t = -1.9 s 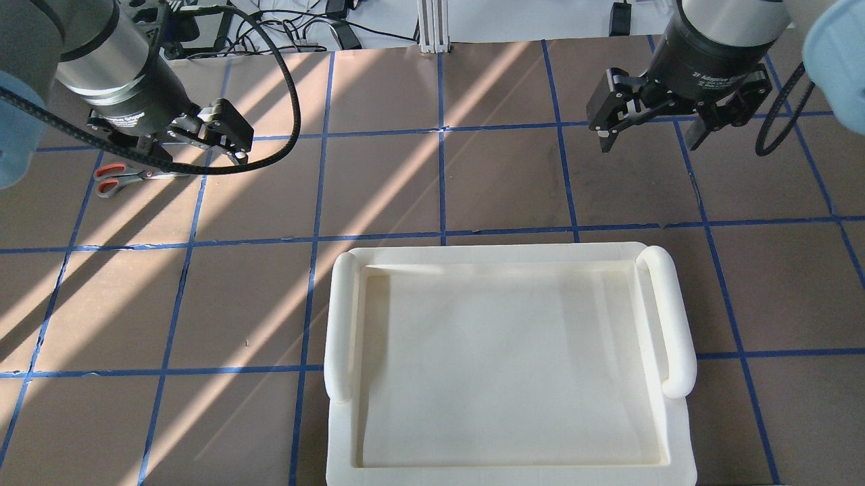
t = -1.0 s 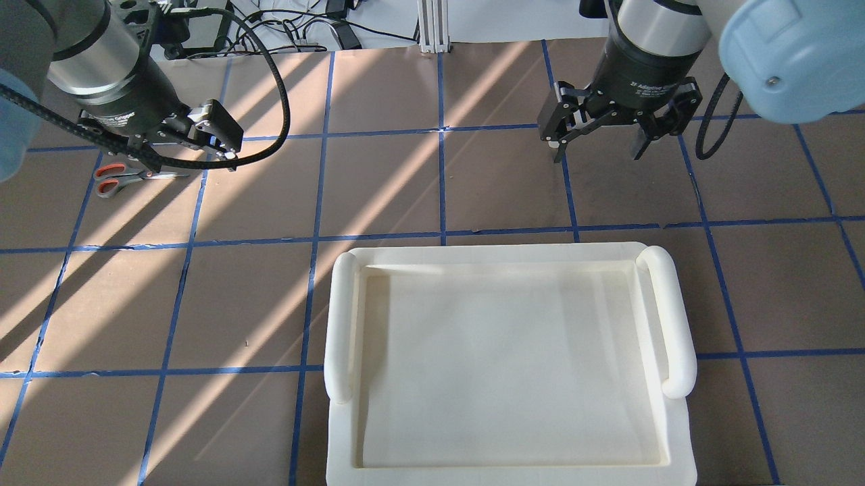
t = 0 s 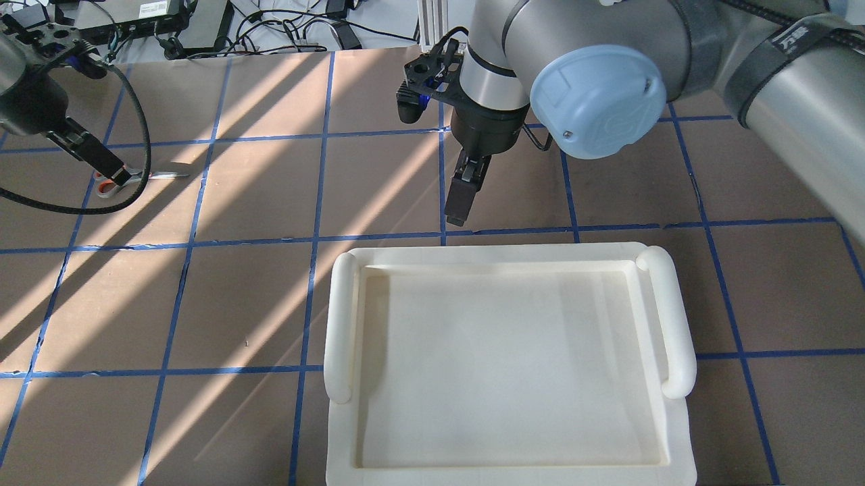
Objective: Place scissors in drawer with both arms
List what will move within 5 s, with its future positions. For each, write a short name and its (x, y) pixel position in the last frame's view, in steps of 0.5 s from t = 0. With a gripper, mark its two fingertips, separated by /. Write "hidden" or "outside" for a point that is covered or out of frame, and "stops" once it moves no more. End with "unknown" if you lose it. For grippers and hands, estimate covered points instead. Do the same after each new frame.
wooden drawer with white handle: hidden hidden hidden hidden hidden hidden hidden hidden (480, 259) (482, 241) (481, 228)
robot's left gripper: (86, 152)/(128, 179) (87, 156)/(109, 192) (93, 153)/(99, 194) (101, 149)/(100, 190) (122, 151)/(116, 190) (136, 151)/(129, 189) (144, 155)/(136, 192) (146, 160)/(139, 191) (145, 170)/(142, 185) (141, 166)/(138, 181) (149, 152)/(145, 168)
robot's right gripper: (457, 220)/(476, 173) (479, 227)/(476, 183) (487, 242)/(474, 204) (490, 256)/(477, 220) (489, 269)/(480, 234) (487, 270)/(478, 238) (484, 260)/(476, 234) (488, 240)/(479, 217) (484, 212)/(475, 189) (487, 194)/(479, 171) (486, 179)/(477, 157)

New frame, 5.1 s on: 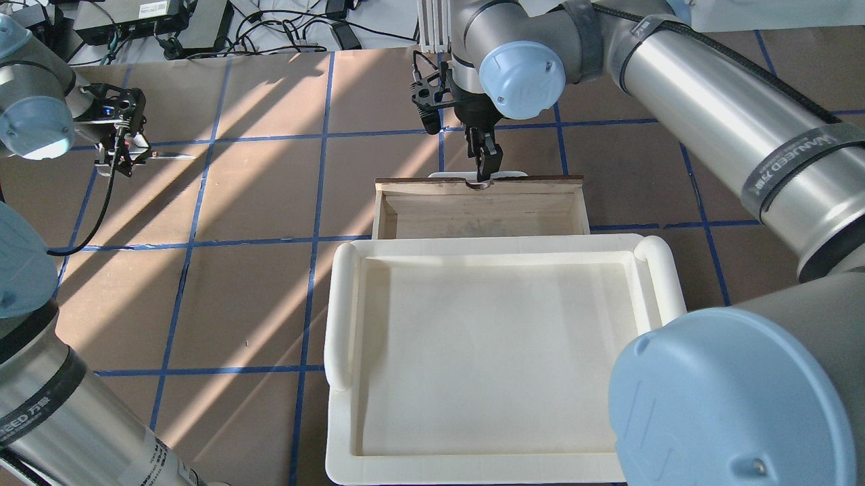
orange-handled scissors: (145, 158) (173, 140) (205, 135) (264, 130) (345, 152) (405, 188) (420, 203) (435, 217) (444, 228) stops
robot's left gripper: (152, 149)/(148, 165) (180, 134)/(176, 150) (212, 128)/(209, 145) (272, 124)/(268, 142) (357, 146)/(352, 165) (411, 184)/(406, 203) (445, 203)/(439, 222) (447, 220)/(442, 239) (448, 220)/(443, 239) (452, 207)/(445, 240) (437, 162)/(450, 210)
robot's right gripper: (485, 176)/(476, 154) (486, 160)/(478, 137) (498, 141)/(488, 107) (550, 122)/(551, 78) (598, 149)/(626, 98) (604, 163)/(666, 131) (597, 156)/(683, 154) (593, 158)/(678, 159) stops

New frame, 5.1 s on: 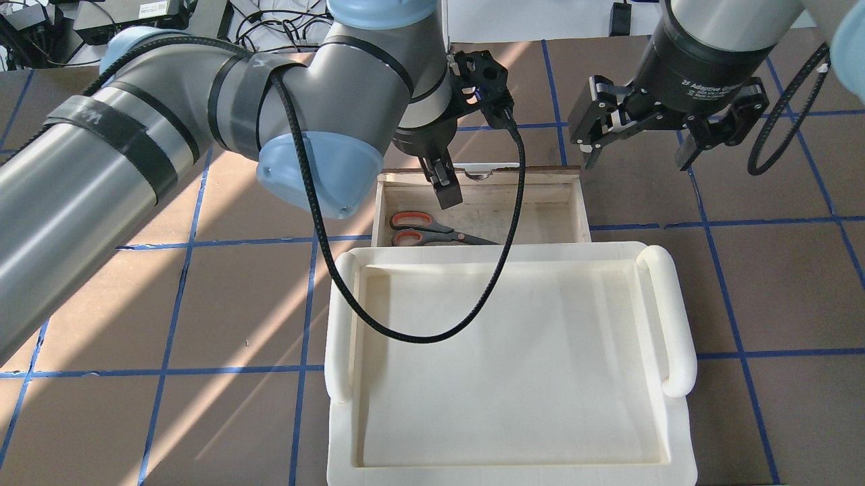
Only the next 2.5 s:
robot's left gripper: (429, 152)/(448, 199) (331, 112)/(391, 133) (246, 124)/(310, 122) (183, 136)/(249, 126) (168, 158)/(237, 149) (168, 167)/(238, 158)

